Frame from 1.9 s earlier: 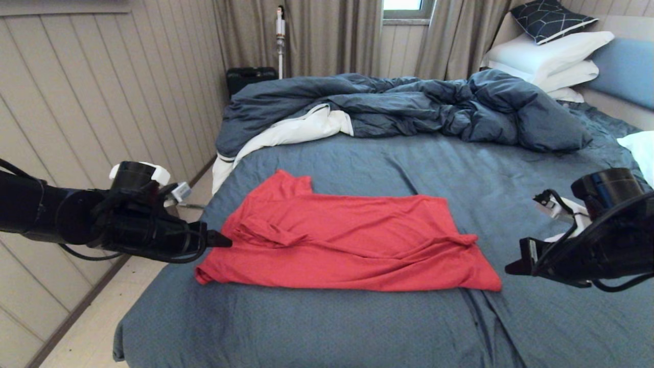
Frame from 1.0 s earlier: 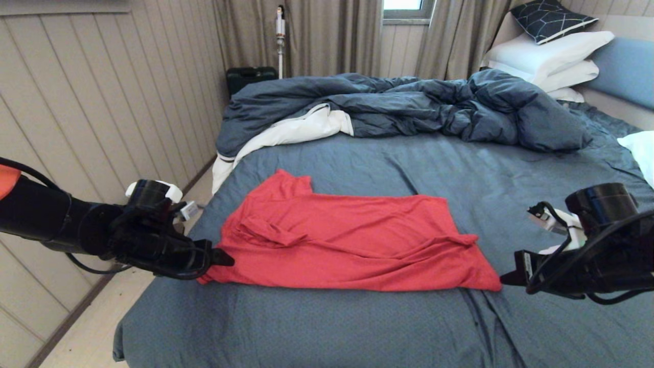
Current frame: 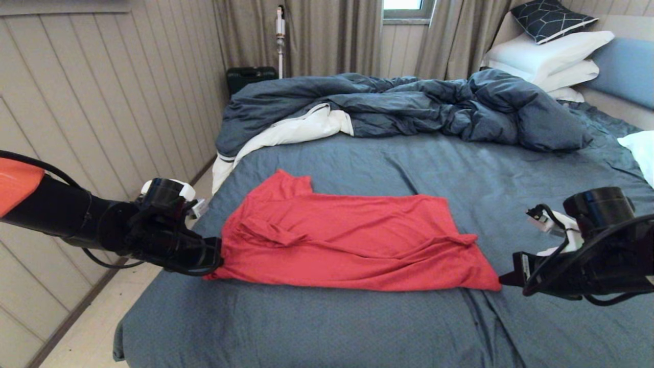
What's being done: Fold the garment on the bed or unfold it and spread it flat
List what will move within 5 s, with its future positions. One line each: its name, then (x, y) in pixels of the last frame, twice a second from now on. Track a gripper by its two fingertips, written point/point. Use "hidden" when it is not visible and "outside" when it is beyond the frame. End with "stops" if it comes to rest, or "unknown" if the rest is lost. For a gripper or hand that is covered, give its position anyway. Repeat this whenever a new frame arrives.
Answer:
red T-shirt: (343, 240) (343, 240) (343, 239) (343, 239) (343, 238) (343, 236) (345, 239) (350, 256) (353, 276) (355, 286) (359, 292)
robot's left gripper: (217, 269)/(218, 269) (217, 267)/(218, 267) (216, 265)/(218, 265) (215, 263)/(217, 262) (215, 261)/(216, 261) (215, 255)/(216, 255) (208, 262)/(209, 262) (199, 290)/(201, 290) (190, 323)/(192, 323) (185, 335)/(186, 335) (171, 332)/(200, 331)
robot's right gripper: (502, 284)/(503, 285) (499, 281)/(504, 282) (479, 269)/(509, 276) (456, 269)/(495, 276) (457, 277)/(483, 281) (474, 279)/(477, 279) (485, 287)/(488, 287) (505, 312)/(508, 312) (518, 340)/(521, 340) (523, 352)/(527, 352) (507, 343)/(539, 345)

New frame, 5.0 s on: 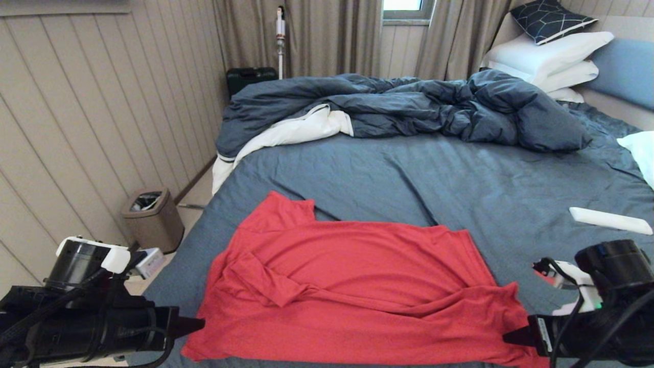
robot's left gripper: (171, 332)/(200, 331) (165, 307)/(206, 305) (201, 297)/(204, 297) (243, 286)/(244, 286) (234, 219)/(238, 218) (231, 223)/(257, 222) (226, 229)/(259, 227) (222, 229)/(258, 227) (220, 233)/(257, 230) (221, 236)/(259, 234) (232, 236)/(252, 235)
robot's right gripper: (507, 343)/(539, 345) (509, 327)/(550, 330) (521, 294)/(522, 294) (500, 274)/(502, 274) (480, 245)/(487, 246) (461, 236)/(490, 242) (452, 233)/(488, 240) (445, 231)/(483, 238) (439, 231)/(479, 238) (437, 232)/(476, 238) (442, 237)/(465, 241)

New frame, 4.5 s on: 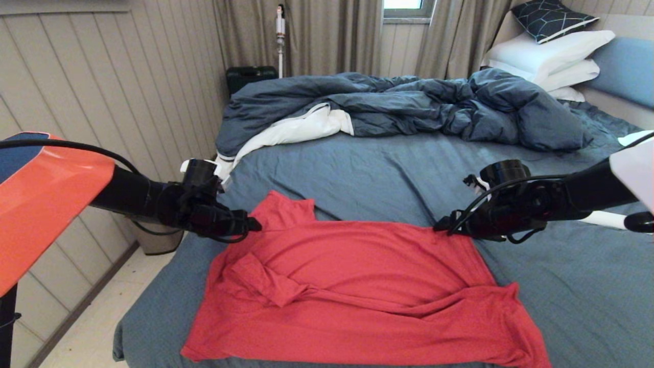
red T-shirt: (359, 292) (359, 292) (359, 292) (359, 294) (359, 300) (359, 309) stops
robot's left gripper: (222, 236)/(260, 234) (233, 236)/(252, 235) (242, 229)/(243, 229) (232, 226)/(233, 225) (219, 237)/(220, 237) (206, 264)/(207, 264) (202, 285)/(209, 285) (186, 296)/(217, 298) (174, 308)/(216, 310) (170, 302)/(217, 304) (161, 273)/(210, 271)
robot's right gripper: (436, 232)/(475, 238) (443, 237)/(465, 241) (454, 236)/(456, 236) (464, 232)/(466, 232) (485, 251)/(487, 251) (500, 281)/(502, 281) (506, 296)/(508, 297) (511, 310)/(513, 310) (509, 316)/(520, 316) (499, 306)/(536, 308) (509, 268)/(529, 269)

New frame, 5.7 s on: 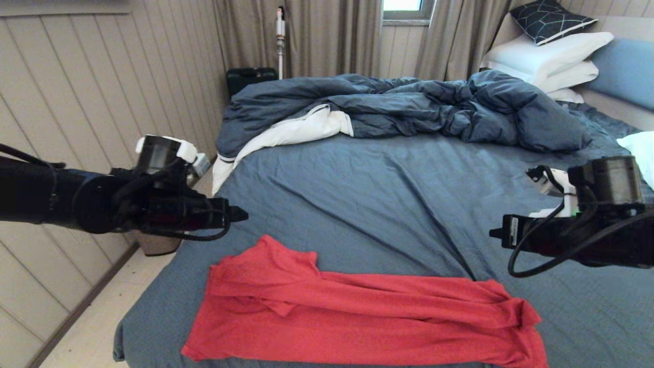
robot's left gripper: (201, 224)/(246, 223) (231, 234)/(274, 238) (243, 243)/(271, 246) (262, 242)/(266, 243) (254, 244)/(281, 247) (258, 248)/(278, 251) (257, 254)/(258, 254) (234, 301)/(235, 301) (238, 297)/(239, 298) (245, 267)/(246, 267) (233, 303)/(234, 303)
robot's right gripper: (491, 235)/(493, 236) (485, 244)/(487, 244) (485, 249)/(487, 249) (484, 249)/(486, 249) (483, 251)/(484, 252) (481, 254)/(483, 254) (483, 255)/(484, 256) (491, 265)/(493, 265) (492, 267)/(493, 267) stops

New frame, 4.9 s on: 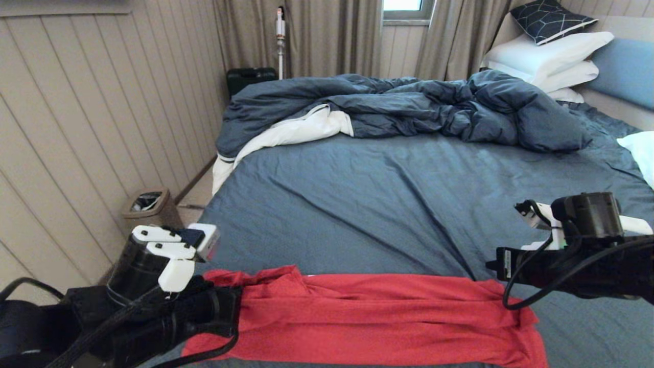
robot's left gripper: (233, 296)/(234, 296) (236, 328)/(238, 328) (232, 320)/(248, 324) (211, 294)/(252, 301) (155, 300)/(207, 291) (116, 332)/(175, 314) (123, 340)/(153, 332) (136, 339)/(137, 339) (138, 339)/(139, 339) (140, 341)/(141, 340) (142, 345)/(143, 344)
robot's right gripper: (488, 268)/(490, 269) (487, 272)/(489, 273) (486, 274)/(488, 274) (486, 272)/(487, 272) (486, 284)/(496, 286) (489, 278)/(526, 281) (499, 316)/(548, 317) (496, 326)/(548, 326) (479, 328)/(530, 326) (466, 327)/(514, 323) (488, 325)/(496, 324)

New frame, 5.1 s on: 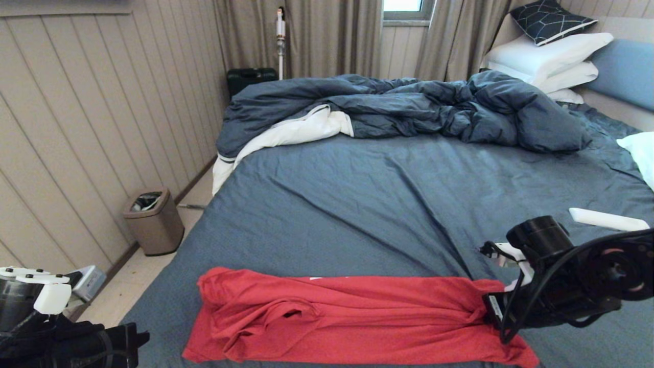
red T-shirt: (359, 318) (373, 311) (426, 304) (489, 297) (494, 297) (471, 301) (455, 304) (451, 306) stops
robot's right gripper: (491, 321)/(495, 321) (509, 290)/(513, 290) (555, 272)/(560, 273) (618, 252)/(623, 253) (604, 253)/(608, 254) (515, 260)/(518, 259) (454, 278)/(457, 277) (428, 284)/(431, 282) (427, 297)/(439, 289) (420, 301)/(449, 281) (430, 303)/(468, 280)

